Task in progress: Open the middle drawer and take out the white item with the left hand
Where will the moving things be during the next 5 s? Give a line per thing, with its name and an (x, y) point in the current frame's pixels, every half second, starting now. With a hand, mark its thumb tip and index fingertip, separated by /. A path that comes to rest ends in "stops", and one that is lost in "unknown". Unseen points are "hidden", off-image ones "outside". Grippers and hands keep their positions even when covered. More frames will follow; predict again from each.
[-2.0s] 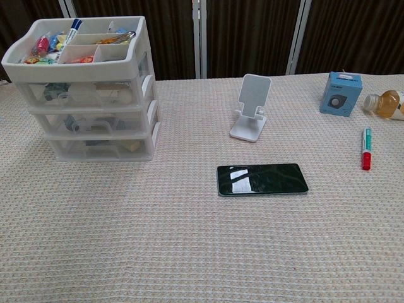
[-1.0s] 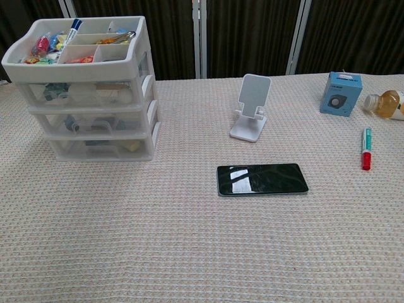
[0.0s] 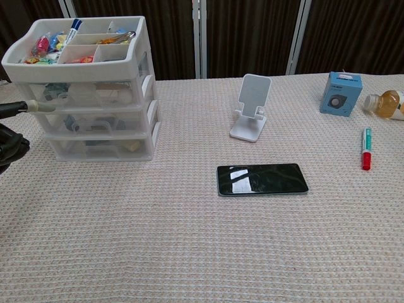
clear plastic drawer: (82, 93) (82, 93) (82, 93) (83, 93) (82, 94) (80, 97) (76, 101) (74, 102) stops
white item with black loop: (82, 92) (82, 92) (82, 92) (83, 92) (82, 93) (80, 95) (76, 100) (75, 102) stops
left robot hand: (0, 175)/(55, 109) (21, 168)/(68, 101) (42, 169)/(87, 107) (53, 166)/(97, 106) (58, 165)/(102, 105) (55, 170)/(102, 110) (43, 176)/(96, 116) (24, 183)/(82, 118) (8, 172)/(64, 102) (0, 149)/(46, 82) (0, 148)/(49, 100)

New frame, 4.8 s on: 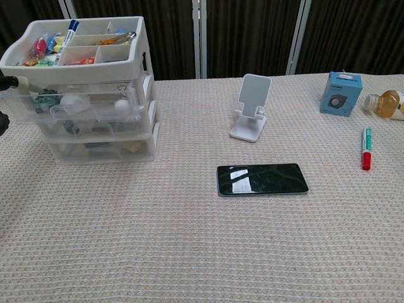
clear plastic drawer: (74, 102) (73, 106) (70, 115) (67, 120) (66, 122) stops
white item with black loop: (75, 102) (75, 105) (67, 117) (63, 126) (61, 129) stops
left robot hand: (0, 148)/(45, 92) (0, 147)/(53, 109) (0, 154)/(47, 125) (0, 162)/(44, 130) (0, 150)/(40, 102) (0, 119)/(29, 67) (7, 102)/(28, 67) (34, 122)/(56, 93) (33, 126)/(58, 103) (35, 129)/(67, 106) (38, 131)/(74, 110)

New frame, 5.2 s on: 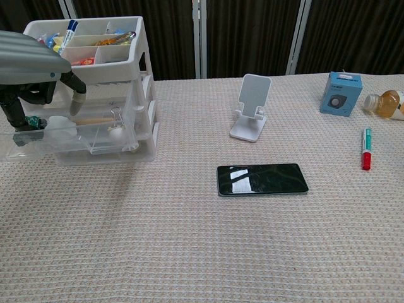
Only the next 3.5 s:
white item with black loop: (60, 131) (61, 125) (51, 105) (21, 94) (8, 132) (52, 165) (84, 197) (78, 208)
left robot hand: (39, 133)/(73, 115) (46, 122)/(65, 112) (37, 102)/(51, 94) (8, 92)/(20, 80) (2, 131)/(9, 116) (8, 153)/(37, 132) (7, 163)/(42, 133) outside

